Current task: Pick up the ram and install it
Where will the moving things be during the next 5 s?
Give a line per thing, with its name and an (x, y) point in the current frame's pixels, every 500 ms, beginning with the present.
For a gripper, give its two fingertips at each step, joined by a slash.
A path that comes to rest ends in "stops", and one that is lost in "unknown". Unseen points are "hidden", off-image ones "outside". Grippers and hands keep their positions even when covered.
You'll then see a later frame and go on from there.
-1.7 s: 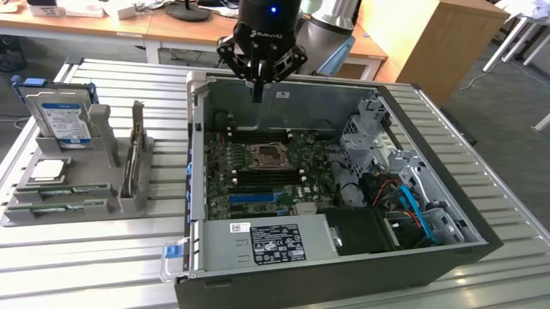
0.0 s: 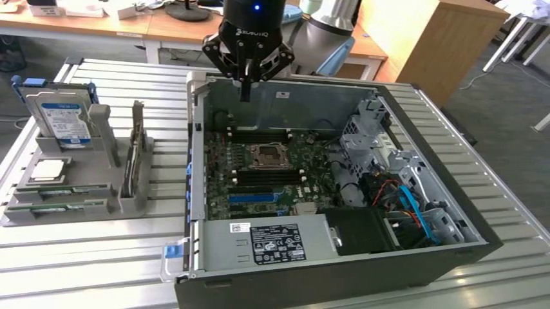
robot gripper: (242, 101)/(248, 101) (239, 101)/(244, 101) (235, 101)/(241, 101) (232, 100)/(237, 100) (226, 100)/(231, 100) (221, 100)/(226, 100) (216, 100)/(221, 100) (210, 99)/(215, 99) (203, 98)/(209, 98) (197, 98)/(202, 98) (190, 98)/(195, 98)

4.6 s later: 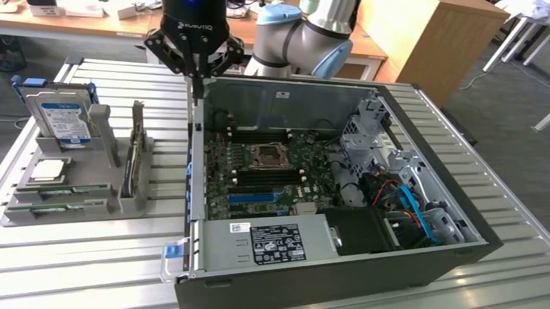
robot gripper: (196, 98)/(201, 98) (188, 97)/(194, 97) (180, 97)/(187, 97) (174, 97)/(180, 97) (165, 96)/(170, 96) (156, 95)/(161, 95) (146, 95)/(151, 95) (136, 94)/(141, 94) (127, 94)/(133, 94) (119, 93)/(124, 93) (109, 93)/(115, 93)

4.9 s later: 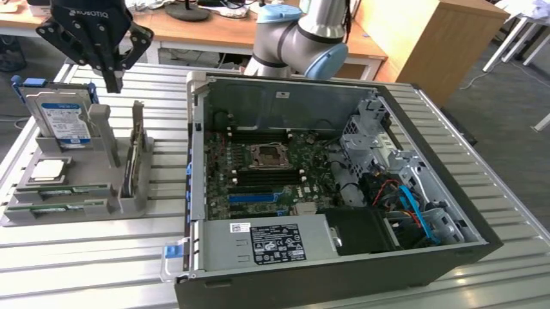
robot gripper: (111, 93)/(117, 93) (100, 92)/(106, 92) (90, 92)/(96, 92) (80, 91)/(86, 91) (70, 90)/(76, 90) (61, 90)/(67, 90) (52, 89)/(58, 89) (49, 89)/(55, 89) (45, 89)/(51, 89) (41, 88)/(47, 88) (40, 89)/(46, 89)

